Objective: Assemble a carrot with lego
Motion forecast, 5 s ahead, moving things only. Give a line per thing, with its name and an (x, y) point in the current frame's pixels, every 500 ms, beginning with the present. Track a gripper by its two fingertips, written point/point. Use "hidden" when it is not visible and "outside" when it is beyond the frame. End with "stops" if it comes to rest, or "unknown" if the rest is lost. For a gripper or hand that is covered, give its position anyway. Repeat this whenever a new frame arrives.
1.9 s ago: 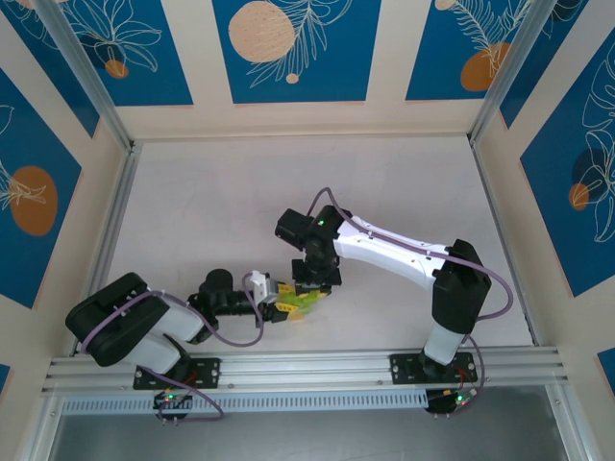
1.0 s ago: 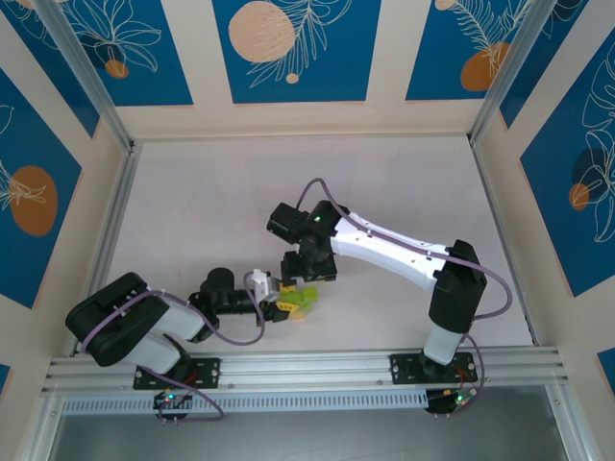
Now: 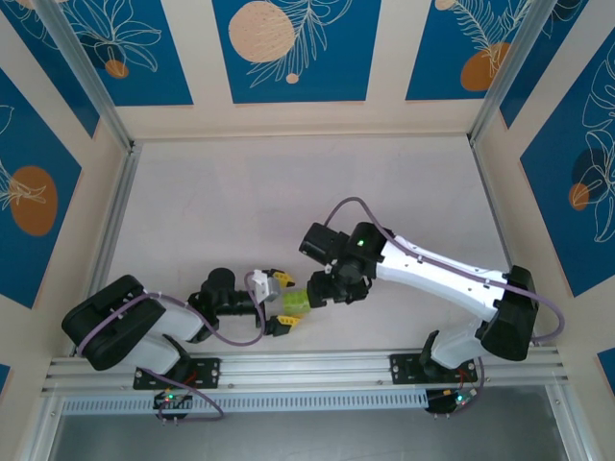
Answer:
small green lego brick: (309, 295) (309, 294) (307, 290) (304, 283) (300, 280) (292, 281) (289, 282) (288, 287) stops
robot's right gripper: (319, 302)/(343, 297) (319, 310)/(342, 306) (325, 297)/(347, 295) (323, 287)/(344, 285) (315, 273)/(335, 271) (305, 271)/(324, 268) (293, 269)/(312, 265) (287, 276)/(305, 269) (305, 253)/(325, 247) (317, 234)/(335, 227) (315, 231)/(332, 224)

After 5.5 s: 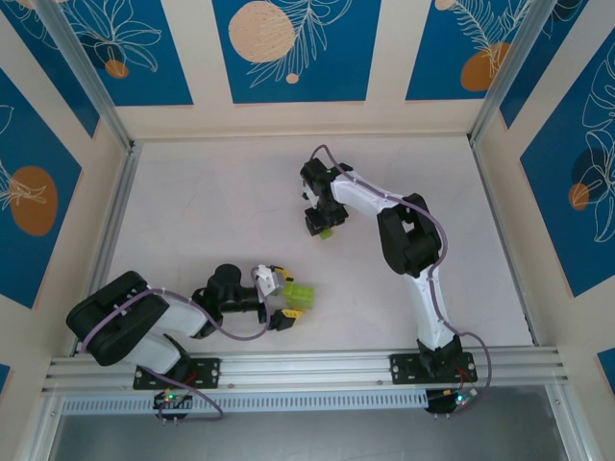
small green lego brick: (326, 232) (326, 232) (326, 233) (327, 233) (327, 233) (327, 233) (328, 232) (328, 233) (333, 240) (337, 252) (334, 261)
robot's right gripper: (318, 231)/(330, 226) (318, 231)/(330, 226) (319, 232)/(331, 227) (321, 233)/(331, 229) (320, 235)/(332, 230) (321, 233)/(333, 229) (321, 234)/(333, 230) (322, 234)/(331, 231) (329, 240)/(339, 237) (332, 252)/(342, 249) (332, 255)/(342, 252)

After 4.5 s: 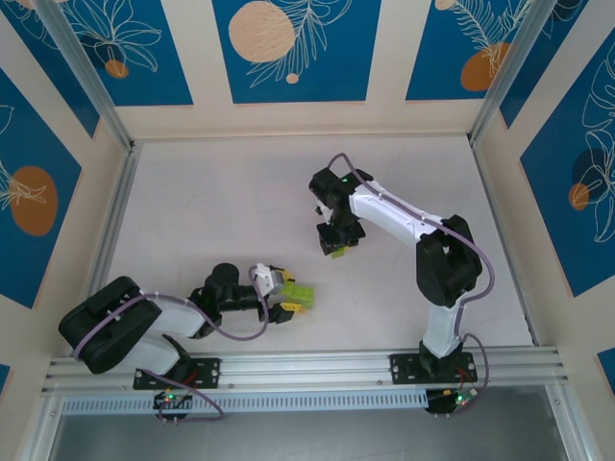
small green lego brick: (337, 252) (334, 261) (331, 271) (327, 279) (323, 286) (320, 292) stops
robot's left gripper: (295, 281)/(301, 305) (298, 289)/(300, 304) (298, 290)/(300, 303) (302, 294)/(303, 305) stops
robot's right gripper: (332, 252)/(342, 249) (332, 255)/(342, 252) (325, 272)/(334, 269) (320, 284)/(330, 281) (313, 290)/(323, 288) (314, 293)/(323, 292) (314, 293)/(323, 293) (316, 292)/(325, 292) (316, 294)/(325, 293) (313, 294)/(329, 293) (310, 278)/(338, 274)

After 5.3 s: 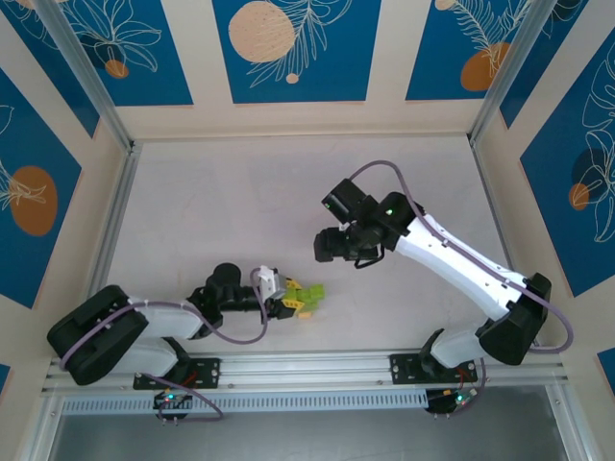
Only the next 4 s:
green and orange lego stack: (305, 303) (315, 279) (307, 269) (308, 262) (312, 260) stops
small green lego brick: (290, 294) (299, 258) (295, 247) hidden (297, 245) stops
small green lego brick: (317, 291) (324, 258) (320, 245) (319, 238) stops
robot's left gripper: (302, 292)/(304, 303) (312, 263)/(314, 272) (304, 250)/(307, 254) (304, 243)/(308, 245) (302, 235)/(309, 236) (272, 220)/(287, 219) (194, 199)/(224, 196) (175, 207)/(209, 207) (175, 225)/(208, 224)
robot's right gripper: (324, 254)/(351, 251) (318, 257)/(343, 253) (350, 226)/(374, 224) (351, 227)/(375, 226) (354, 228)/(378, 227) (360, 229)/(385, 226) (392, 216)/(418, 217) (394, 217)/(425, 219) (390, 212)/(421, 212)

